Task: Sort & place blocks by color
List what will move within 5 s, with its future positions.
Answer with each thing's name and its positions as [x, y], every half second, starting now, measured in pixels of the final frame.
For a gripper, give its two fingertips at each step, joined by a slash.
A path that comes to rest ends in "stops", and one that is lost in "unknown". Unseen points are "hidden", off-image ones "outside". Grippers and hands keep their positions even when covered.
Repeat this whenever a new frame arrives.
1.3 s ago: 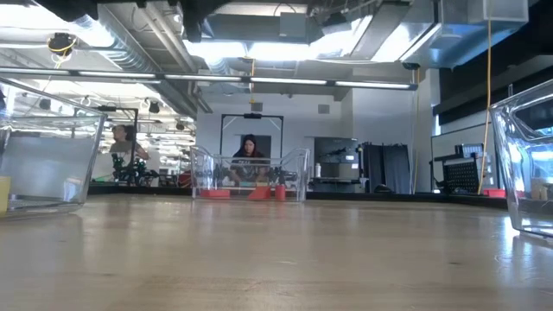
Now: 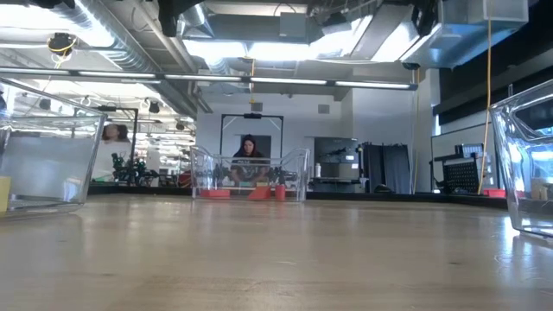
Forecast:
robot's left gripper: outside outside outside outside outside [151, 31]/[151, 31] [136, 72]/[136, 72] [136, 81]/[136, 80] stops
robot's right gripper: outside outside outside outside outside outside outside outside outside outside [461, 14]/[461, 14]

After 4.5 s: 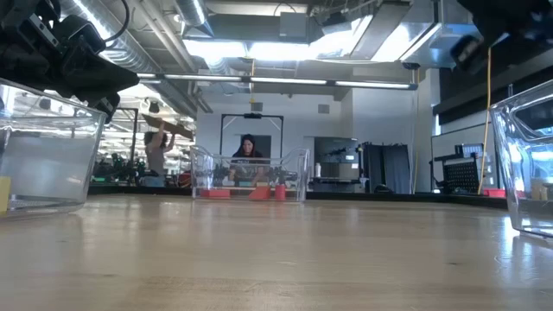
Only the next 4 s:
robot's right gripper: outside [461, 14]/[461, 14] [431, 82]/[431, 82] stops

